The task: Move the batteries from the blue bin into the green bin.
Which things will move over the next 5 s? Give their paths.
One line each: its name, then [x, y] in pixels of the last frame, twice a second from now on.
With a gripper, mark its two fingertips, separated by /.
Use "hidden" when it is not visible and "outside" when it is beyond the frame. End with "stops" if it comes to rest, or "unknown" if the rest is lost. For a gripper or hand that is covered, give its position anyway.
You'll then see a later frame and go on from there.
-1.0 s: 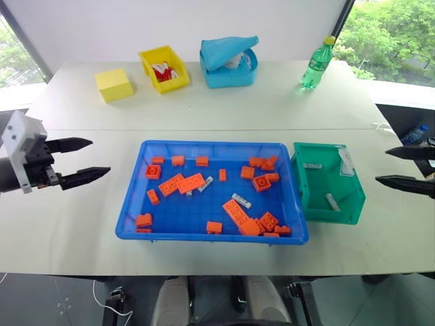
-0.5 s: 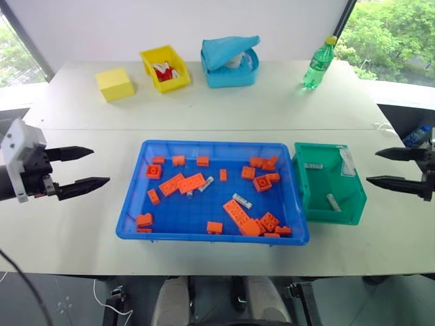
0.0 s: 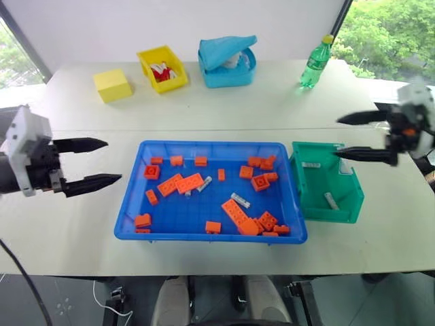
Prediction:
grey battery: [190, 187] [190, 187] [189, 187] [188, 187] [190, 187] [190, 186] [190, 186] [190, 184] [191, 183] [237, 168] [302, 167]
long orange brick: [171, 185] [171, 185] [170, 185] [169, 185] [170, 170] stops
long orange brick: [191, 183] [191, 183] [190, 183] [189, 183] [181, 181] stops
small orange brick: [177, 160] [177, 160] [177, 160] [177, 160] [186, 159] [189, 160] stops
left gripper: [108, 144]/[122, 176] [135, 181]/[141, 217] [135, 181]/[143, 217] [136, 181]/[146, 217] [137, 177]/[149, 213] [138, 175]/[149, 210] [142, 173]/[153, 208] [143, 172]/[154, 207] [151, 169]/[159, 204] [166, 169]/[172, 204] [176, 165]/[180, 200]
right gripper: [336, 121]/[332, 153] [210, 147]/[220, 177] [197, 160]/[206, 185] [184, 173]/[191, 193] [184, 178]/[187, 188] [184, 175]/[188, 191] [188, 177]/[190, 197] [191, 171]/[189, 196] [193, 172]/[188, 194] [239, 159]/[231, 178] [309, 141]/[295, 162]

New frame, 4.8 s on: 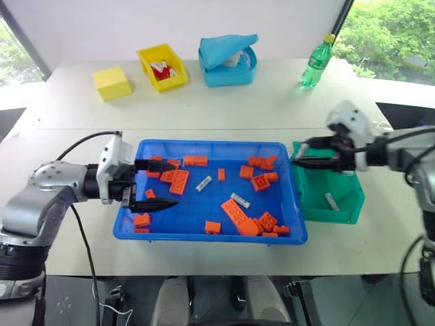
grey battery: [300, 153] [305, 189] hidden hidden [310, 200] stops
grey battery: [205, 184] [205, 184] [205, 184] [202, 187] [216, 178] [271, 179] [309, 181] hidden hidden hidden [324, 177]
grey battery: [241, 200] [241, 200] [241, 200] [241, 200] [241, 200] [241, 200] [241, 200] [241, 200] [248, 197] [279, 182] [311, 167]
left gripper: [175, 167]/[179, 202] [178, 162]/[181, 197] [176, 164]/[181, 199] [172, 164]/[179, 199] [175, 162]/[181, 197] [183, 160]/[187, 195] [189, 158]/[191, 194] [188, 158]/[192, 194] [188, 159]/[191, 194] [187, 158]/[191, 192] [187, 157]/[191, 190]
right gripper: [303, 143]/[291, 162] [317, 139]/[301, 164] [237, 165]/[226, 190] [205, 177]/[206, 199] [217, 173]/[217, 184] [275, 158]/[266, 175] [291, 156]/[279, 182] [249, 176]/[245, 198] [250, 187]/[248, 198] [283, 175]/[279, 185] [315, 164]/[309, 172]

